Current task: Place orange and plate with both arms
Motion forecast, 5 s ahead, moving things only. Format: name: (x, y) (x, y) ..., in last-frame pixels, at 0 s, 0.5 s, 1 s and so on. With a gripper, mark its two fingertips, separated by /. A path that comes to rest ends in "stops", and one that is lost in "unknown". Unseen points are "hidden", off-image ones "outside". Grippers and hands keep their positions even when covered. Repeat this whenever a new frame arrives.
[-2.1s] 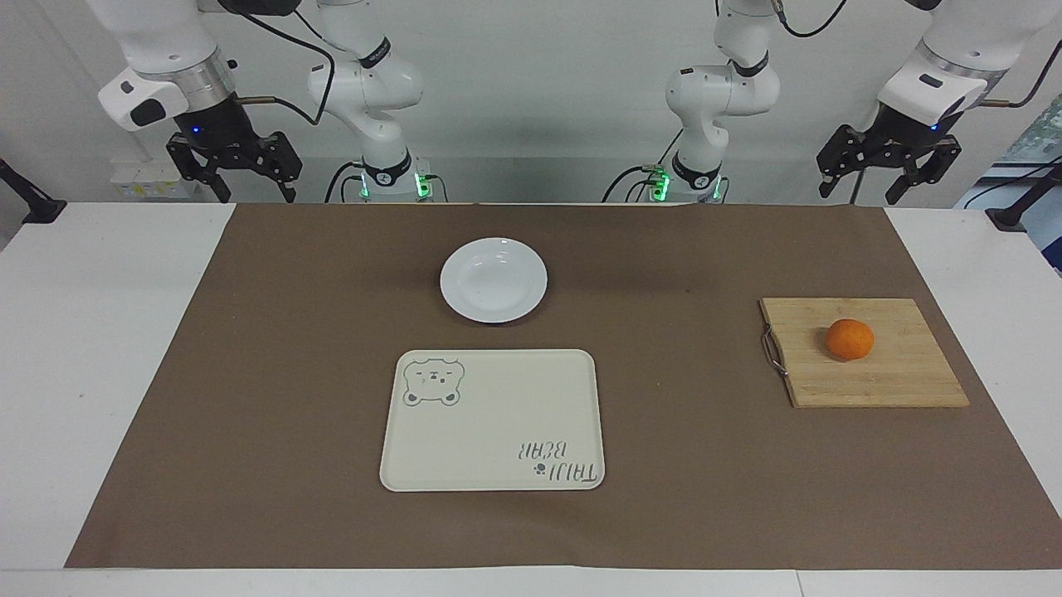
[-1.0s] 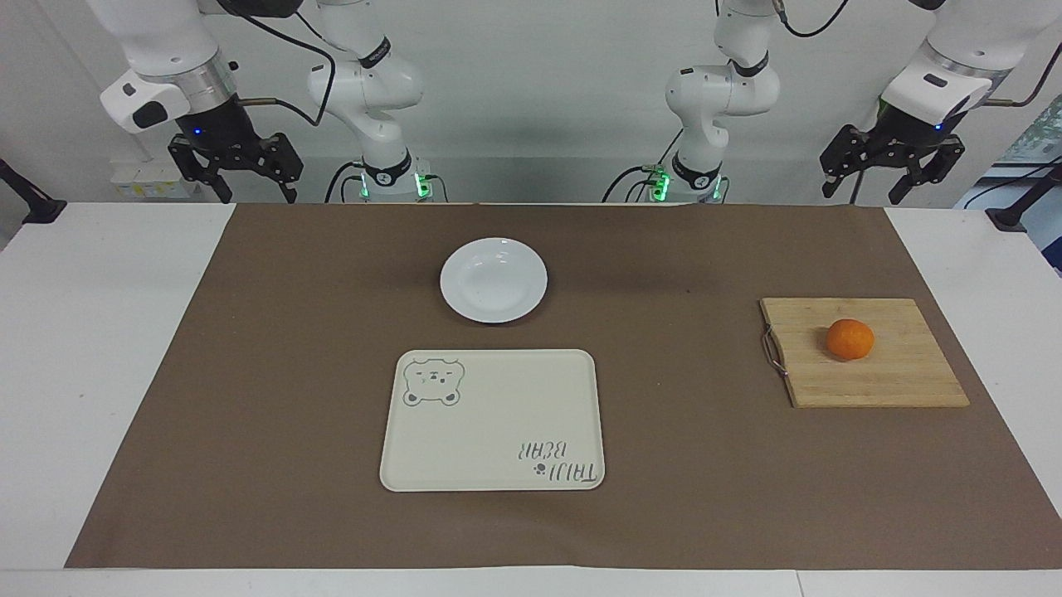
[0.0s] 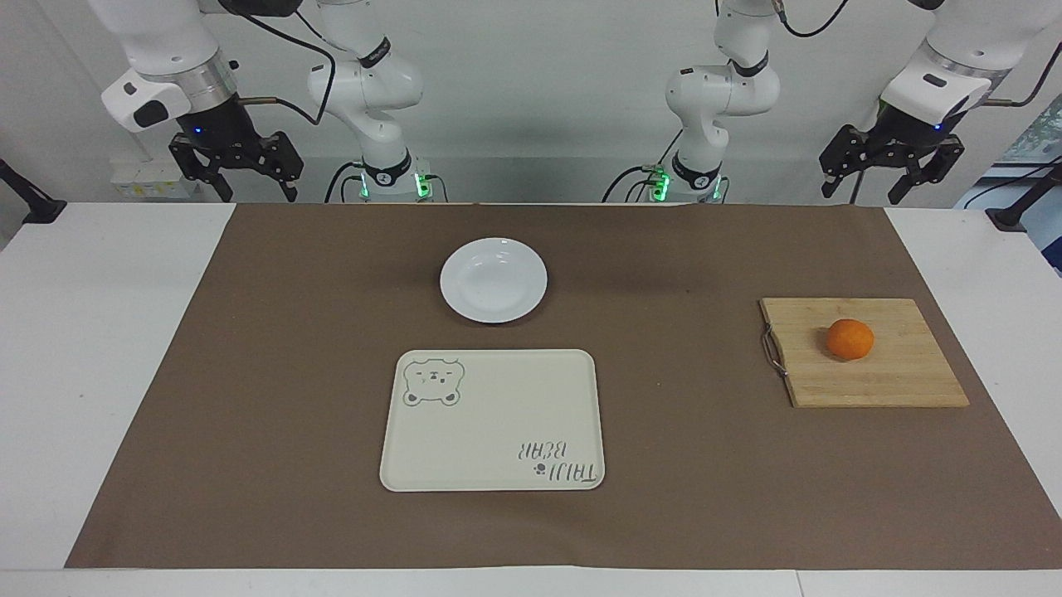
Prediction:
orange: (850, 340) (850, 340) (850, 340) (850, 340) (850, 340) (850, 340) (850, 340) (850, 340) (845, 341) (790, 342) (684, 327)
robot's left gripper: (830, 193)/(892, 198) (824, 192)/(886, 198) (834, 196)/(898, 203) (874, 233)/(940, 242) (877, 296)/(936, 308) (845, 322)/(895, 335) (839, 335)/(888, 350) (829, 335)/(875, 350) (831, 339)/(868, 352) (783, 341)/(821, 357) (659, 331)/(696, 344)

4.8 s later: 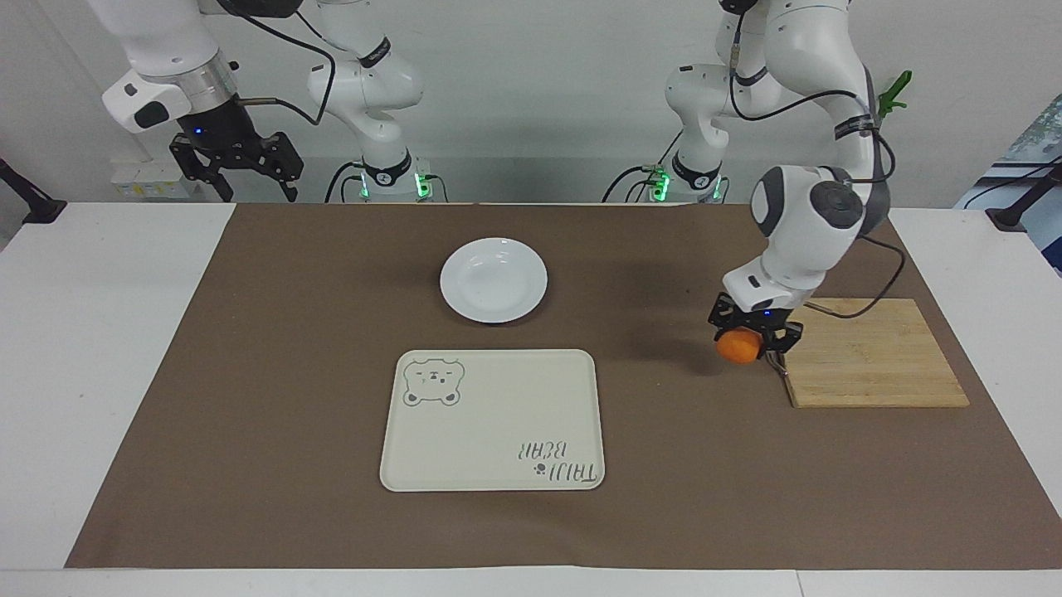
orange: (740, 343) (626, 309) (538, 282) (505, 277) (503, 284) stops
robot's left gripper: (725, 341)/(763, 356) (598, 311)/(634, 322) (510, 274)/(543, 285) (484, 277)/(515, 288) (483, 274)/(522, 287) (510, 265)/(553, 278) (584, 274)/(631, 287) (733, 252)/(789, 267) (817, 211)/(882, 224) (822, 201)/(887, 214) (823, 199)/(887, 207)
robot's right gripper: (231, 197)/(290, 197) (231, 197)/(290, 197) (231, 196)/(290, 196) (231, 196)/(291, 196) (231, 196)/(291, 196) (249, 204)/(306, 198) (318, 249)/(365, 236) (387, 272)/(426, 254) (409, 286)/(442, 265) (436, 291)/(465, 270) (442, 287)/(470, 268)

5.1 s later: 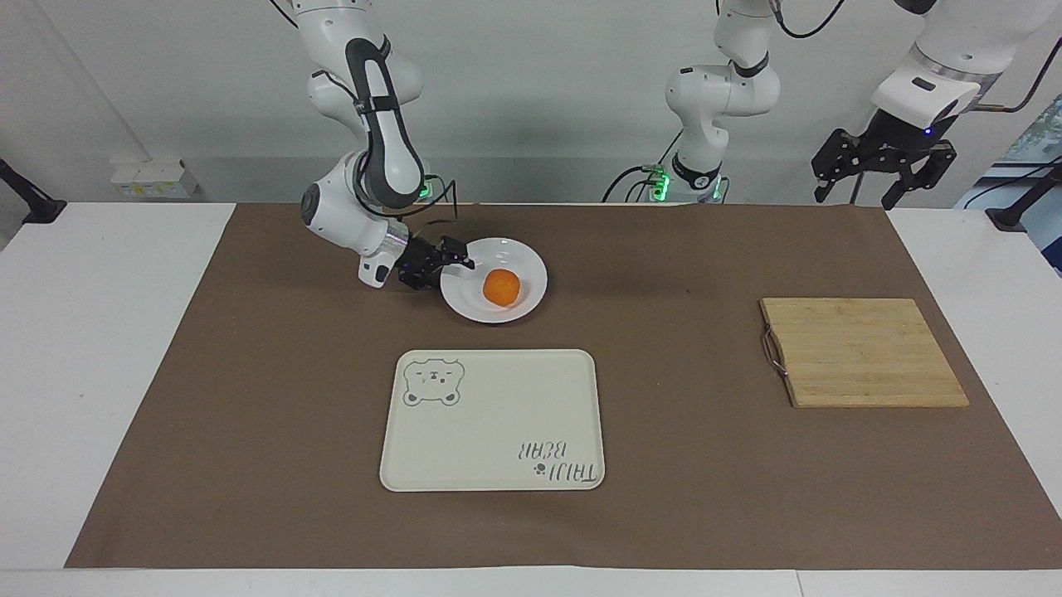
orange: (501, 287) (502, 287) (506, 280) (508, 255) (528, 264) (536, 284) (534, 331) (528, 373) (536, 404) stops
white plate: (493, 280) (494, 280) (498, 278) (500, 275) (507, 276) (509, 297) (506, 342) (502, 385) (505, 407) (506, 411) (504, 417)
robot's right gripper: (444, 286)/(472, 267) (452, 283)/(470, 271) (462, 278)/(464, 277) (465, 277)/(467, 275) (470, 273)/(473, 272) (470, 291)/(473, 290) (464, 331)/(466, 330) (458, 378)/(461, 377) (462, 394)/(465, 394) (462, 397)/(465, 397) (453, 406)/(469, 405)

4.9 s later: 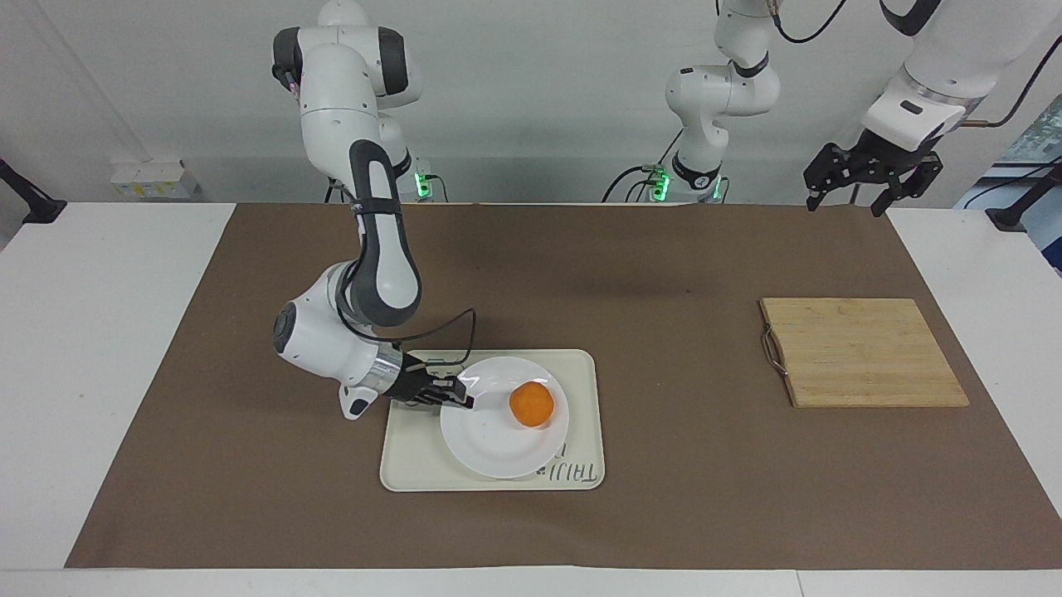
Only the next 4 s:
robot's right gripper: (458, 405)/(468, 404) (421, 407)/(458, 402) (368, 393)/(416, 386) (345, 326)/(395, 327) (318, 295)/(366, 299) (264, 270)/(317, 274) (233, 225)/(292, 228) (220, 175)/(281, 178) (223, 174)/(283, 178)

